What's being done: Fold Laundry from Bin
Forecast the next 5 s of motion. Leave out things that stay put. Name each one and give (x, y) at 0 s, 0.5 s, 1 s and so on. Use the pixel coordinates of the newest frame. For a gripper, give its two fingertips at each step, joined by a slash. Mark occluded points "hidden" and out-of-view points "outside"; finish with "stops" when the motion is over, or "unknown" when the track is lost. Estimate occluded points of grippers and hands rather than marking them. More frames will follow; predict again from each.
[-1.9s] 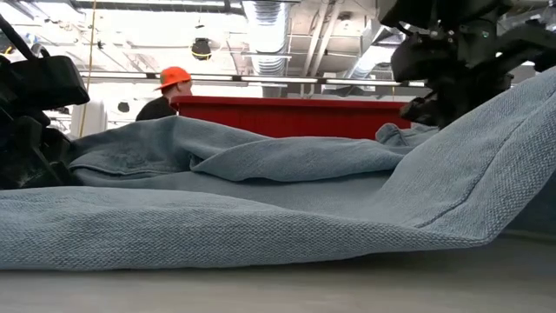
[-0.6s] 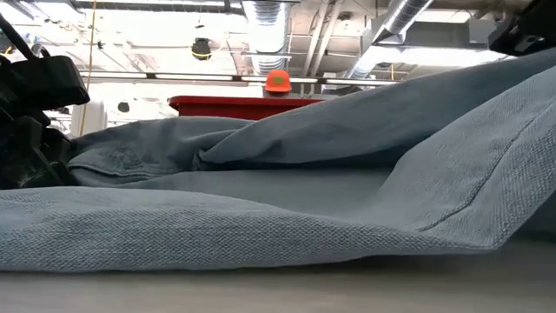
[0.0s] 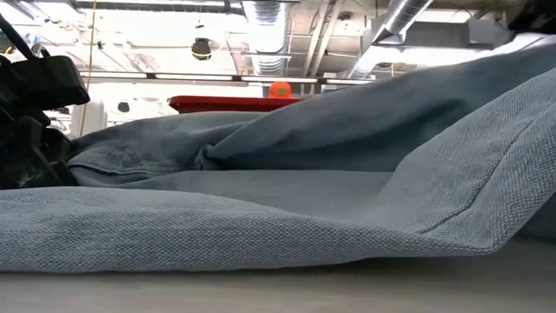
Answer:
robot's left gripper: (77, 206)/(63, 205) (77, 206)/(63, 205) (77, 206)/(63, 205) (79, 206)/(65, 206) (97, 193)/(79, 202) (115, 179)/(112, 172) (70, 146)/(64, 96) (47, 148)/(43, 143) outside (20, 72)/(20, 72) (64, 215)/(64, 215)
robot's right gripper: outside outside/(540, 85) (457, 49)/(434, 77) (403, 22)/(387, 55) (416, 27)/(397, 60) (414, 1)/(396, 45) outside/(391, 35) outside/(389, 37) (387, 45)/(378, 69) (396, 88)/(381, 109) (387, 72)/(371, 96)

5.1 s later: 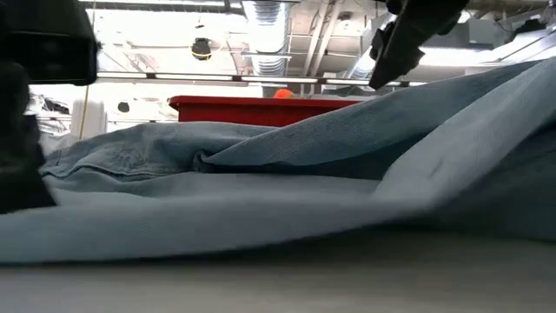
light blue jeans: (300, 178) (282, 149) (278, 143) (278, 143) (278, 143) (274, 146) stops
robot's left gripper: (20, 241)/(20, 241) outside outside outside outside outside outside outside (158, 84)/(158, 84) (154, 156)/(154, 156) (115, 202)/(115, 202)
robot's right gripper: (381, 69)/(367, 94) (346, 131)/(348, 143) (354, 203)/(355, 196) (367, 221)/(366, 217) (361, 187)/(361, 187) (357, 147)/(357, 146) (340, 142)/(342, 139) (348, 51)/(351, 57) outside outside (421, 1)/(429, 12)

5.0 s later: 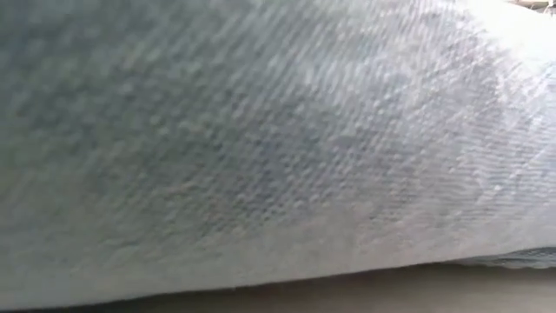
robot's right gripper: (421, 1)/(429, 12) (516, 97)/(532, 95) outside outside outside outside (428, 33)/(429, 33) (418, 32)/(418, 33) (430, 38)/(430, 38) (434, 75)/(434, 75) (448, 103)/(452, 102)

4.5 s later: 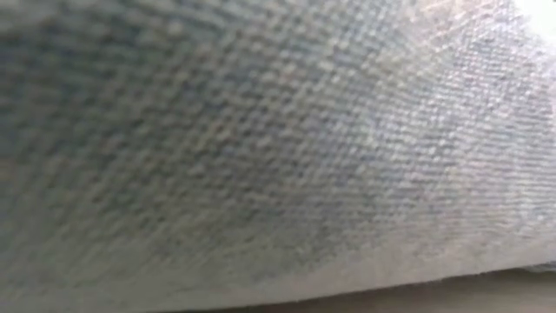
light blue jeans: (276, 155) (276, 155) (276, 155) (276, 155) (276, 157) (276, 157) (276, 157) (285, 167) (300, 182) (315, 198) (287, 148)
robot's right gripper: (434, 75)/(434, 75) (448, 103)/(452, 102) (460, 38)/(473, 46) (522, 33)/(536, 52) outside (469, 134)/(487, 144) (433, 151)/(470, 164) (467, 243)/(510, 239) (489, 204)/(492, 204) outside outside

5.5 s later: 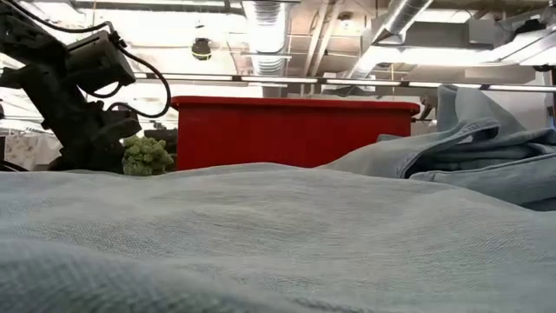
light blue jeans: (287, 224) (287, 224) (290, 223) (294, 221) (317, 191) (308, 200) (308, 199) (310, 196) (311, 192) (308, 190) (303, 188)
robot's left gripper: (113, 204)/(114, 204) (113, 204)/(114, 204) (112, 205)/(113, 204) (113, 204)/(114, 204) (116, 204)/(117, 204) (190, 104)/(190, 102) (162, 132)/(162, 132) (132, 213)/(132, 213) (96, 181)/(96, 181) outside outside
robot's right gripper: outside (481, 82)/(463, 92) (455, 191)/(445, 185) (429, 163)/(429, 163) outside outside outside outside outside outside outside

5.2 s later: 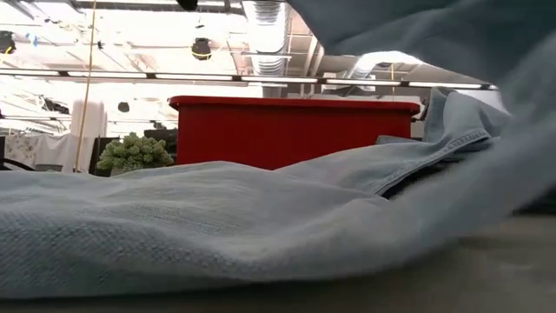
light blue jeans: (300, 187) (282, 187) (278, 186) (274, 183) (261, 176) (261, 176) (252, 164) (239, 145) (245, 163) stops

